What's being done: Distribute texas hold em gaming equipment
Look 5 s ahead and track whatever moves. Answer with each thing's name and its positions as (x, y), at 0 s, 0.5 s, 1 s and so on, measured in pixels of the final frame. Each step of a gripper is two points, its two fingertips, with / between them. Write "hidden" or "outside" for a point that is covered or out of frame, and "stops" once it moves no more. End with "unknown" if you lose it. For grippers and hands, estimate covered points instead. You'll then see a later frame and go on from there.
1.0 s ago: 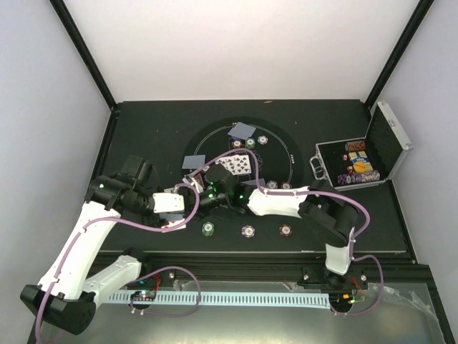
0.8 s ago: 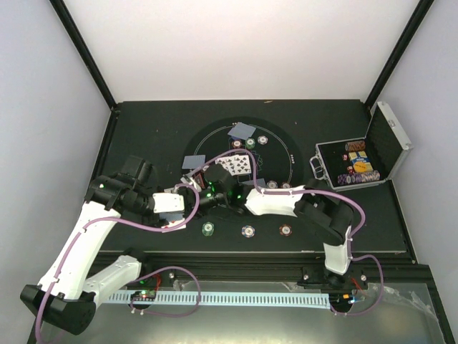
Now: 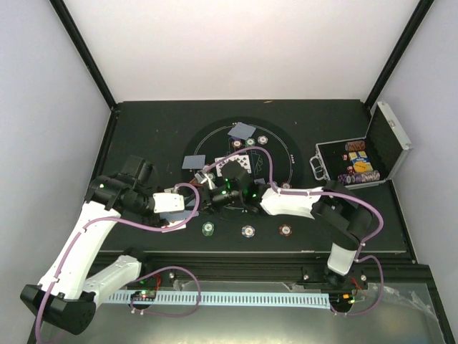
blue-backed playing card: (185, 211) (193, 206) (223, 177) (252, 155) (257, 157) stops
blue-backed playing card: (172, 214) (172, 214) (172, 214) (172, 214) (172, 214) (172, 213) (172, 213) (172, 213) (173, 213) (180, 212) (192, 205)
right gripper: (192, 208)/(192, 211) (199, 202)/(200, 205) (223, 174)/(224, 176) (251, 152)/(252, 155) (255, 153)/(257, 156) (247, 151)/(252, 158) (200, 196)/(202, 208) (192, 204)/(194, 214) (183, 209)/(184, 215) (188, 209)/(189, 213) (199, 201)/(200, 205)

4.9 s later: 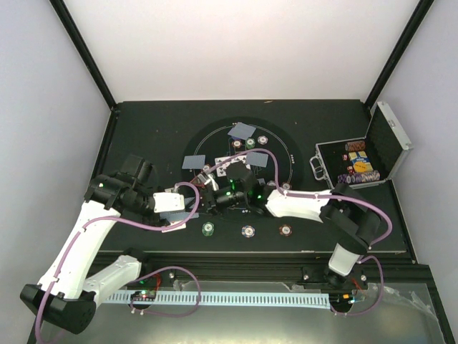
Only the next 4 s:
blue-backed playing card: (185, 211) (210, 188) (253, 145) (259, 159) (263, 165) stops
deck of blue-backed cards: (171, 214) (172, 214) (172, 214) (164, 221) (164, 223) stops
left gripper: (170, 209)/(170, 216) (170, 209)/(170, 217) (169, 209)/(167, 223) (161, 213)/(162, 229) (161, 214)/(162, 229) (160, 212)/(162, 230) (156, 189)/(162, 204) (145, 176)/(165, 189) (135, 163)/(169, 173)
right gripper: (194, 207)/(195, 211) (214, 185)/(215, 188) (254, 144)/(255, 147) (262, 157)/(264, 159) (266, 155)/(272, 161) (272, 138)/(276, 150) (295, 136)/(294, 151) (304, 150)/(313, 155) (314, 165)/(331, 159)

